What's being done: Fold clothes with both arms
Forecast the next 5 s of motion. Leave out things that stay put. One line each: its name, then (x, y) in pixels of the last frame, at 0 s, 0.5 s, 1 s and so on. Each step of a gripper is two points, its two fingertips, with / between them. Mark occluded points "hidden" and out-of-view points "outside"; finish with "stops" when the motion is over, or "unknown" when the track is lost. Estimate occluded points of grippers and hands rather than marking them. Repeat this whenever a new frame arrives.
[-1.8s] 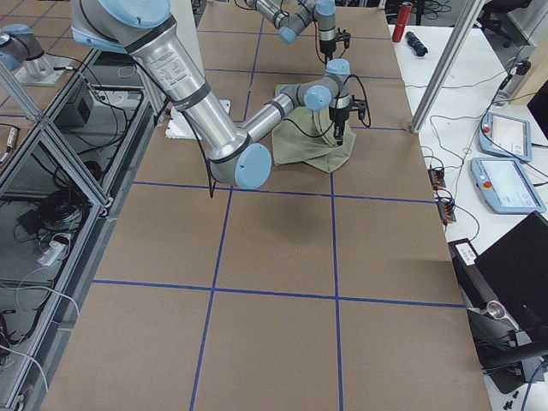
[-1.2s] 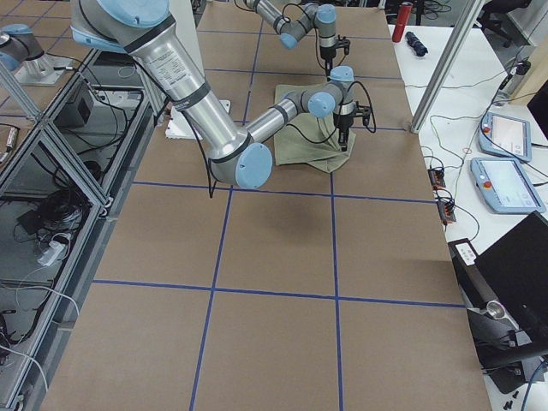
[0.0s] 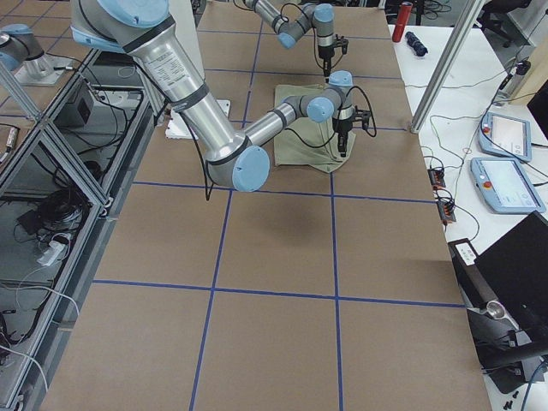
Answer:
olive green shirt: (312, 128) (312, 128) (312, 128) (311, 127) (310, 125) (308, 123) (313, 117) (326, 104) (340, 103) stops
robot's left gripper: (327, 77)/(326, 82) (300, 69)/(297, 76) (282, 80)/(281, 87) (282, 86)/(281, 92) (281, 91)/(281, 92) (280, 87)/(280, 87) (309, 71)/(309, 72) (349, 69)/(349, 69) (370, 71)/(369, 72) (369, 63)/(367, 70) (363, 59)/(358, 68)
robot's right gripper: (344, 151)/(343, 158) (337, 148)/(339, 164) (336, 148)/(338, 164) (336, 148)/(337, 164) (336, 148)/(337, 164) (336, 149)/(337, 165) (335, 149)/(337, 164) (335, 148)/(337, 163) (335, 144)/(336, 160) (330, 130)/(329, 145) (316, 124)/(310, 136)

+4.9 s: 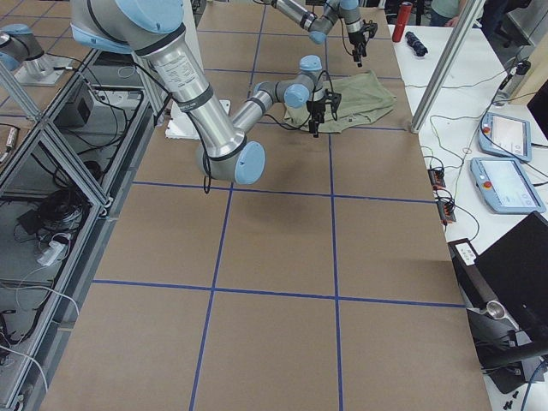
olive green shirt: (341, 104) (341, 104) (340, 104) (337, 105) (334, 107) (327, 110) (313, 117) (310, 118) (307, 119) stops
robot's right gripper: (321, 124)/(316, 137) (310, 126)/(303, 136) (309, 128)/(303, 136) (307, 129)/(306, 131) (304, 129)/(304, 129) (281, 130)/(280, 131) (258, 129)/(258, 130) (257, 130)/(254, 135) (279, 113)/(276, 126) (289, 112)/(289, 123) (288, 120)/(288, 126)

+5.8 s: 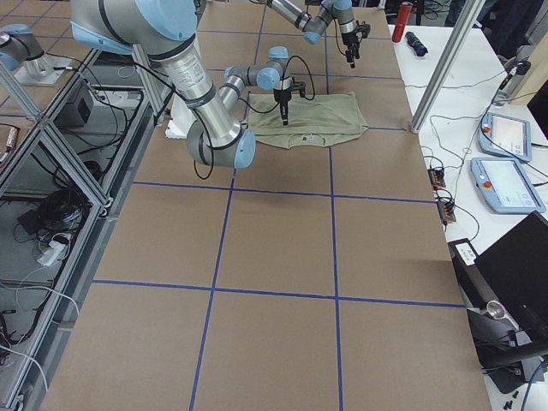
robot's left gripper: (357, 61)/(353, 69) (357, 61)/(352, 70) (356, 62)/(352, 70) (356, 62)/(352, 71) (356, 63)/(351, 71) (350, 62)/(347, 69) (315, 65)/(313, 68) (282, 78)/(282, 81) (262, 90)/(264, 94) (258, 95)/(259, 100) (255, 97)/(256, 102)
robot's right gripper: (286, 124)/(286, 126) (285, 125)/(285, 125) (282, 134)/(282, 134) (285, 138)/(285, 138) (288, 136)/(288, 141) (286, 122)/(286, 135) (280, 121)/(275, 137) (278, 121)/(271, 138) stops

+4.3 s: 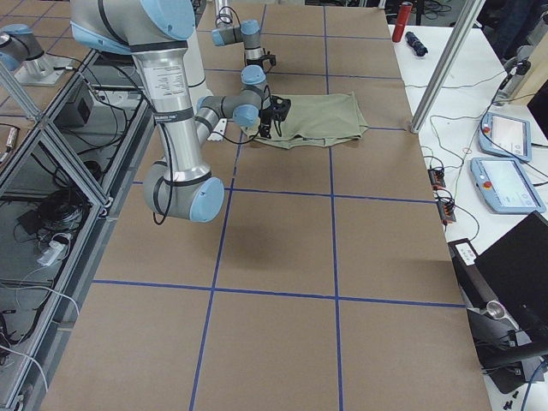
robot's left gripper: (259, 94)/(260, 99) (256, 96)/(257, 101) (254, 97)/(256, 102) (255, 100)/(255, 102) (255, 100)/(255, 100) (254, 99)/(254, 99) (254, 98)/(254, 98) (253, 98)/(254, 98) (254, 98)/(254, 98) (253, 97)/(253, 98) (246, 87)/(246, 87)
robot's right gripper: (277, 121)/(270, 138) (276, 122)/(269, 138) (276, 122)/(269, 138) (275, 123)/(267, 139) (267, 126)/(256, 140) (260, 127)/(248, 141) (260, 129)/(250, 140) (259, 132)/(252, 140) (257, 135)/(253, 139) (257, 133)/(256, 134) (251, 119)/(250, 120)

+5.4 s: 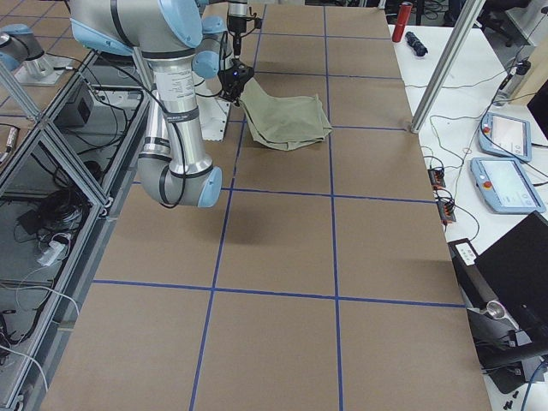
olive green shirt: (283, 116) (287, 118) (290, 120) (293, 122) (295, 122) (297, 122) stops
robot's left gripper: (237, 67)/(237, 67) (253, 74)/(253, 74) (284, 77)/(284, 78) (294, 89)/(294, 89) (298, 95)/(298, 95) (303, 92)/(303, 92) (306, 87)/(305, 92) (316, 72)/(312, 80) stops
robot's right gripper: (239, 106)/(238, 107) (254, 109)/(253, 110) (284, 113)/(283, 114) (301, 126)/(300, 127) (307, 129)/(306, 130) (313, 129)/(312, 130) (315, 124)/(311, 131) (305, 108)/(298, 122) (289, 113)/(284, 126) (291, 121)/(287, 133) (303, 123)/(300, 135)

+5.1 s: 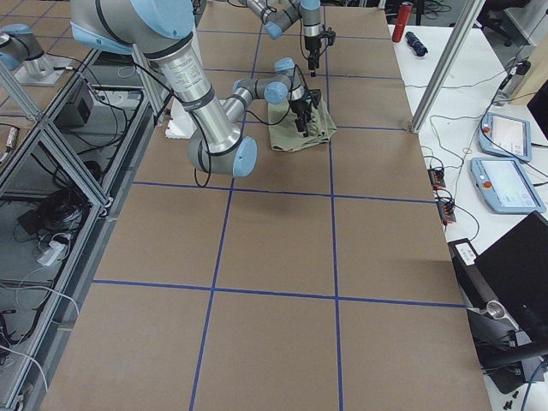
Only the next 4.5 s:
olive green shirt: (300, 122) (300, 122) (300, 122) (300, 122) (300, 122) (304, 119) (309, 116) stops
robot's left gripper: (317, 70)/(313, 78) (317, 70)/(313, 78) (314, 73)/(311, 81) (301, 88)/(299, 98) (304, 94)/(302, 104) (325, 92)/(326, 104) (342, 82)/(342, 94) (341, 73)/(340, 83) (339, 39)/(333, 48) outside/(327, 8)
robot's right gripper: (309, 125)/(305, 136) (338, 127)/(335, 138) (347, 121)/(344, 133) (345, 117)/(343, 130) (345, 118)/(343, 131) (344, 118)/(342, 131) (344, 119)/(342, 132) (347, 122)/(346, 136) (354, 143)/(358, 160) (332, 188)/(341, 210)

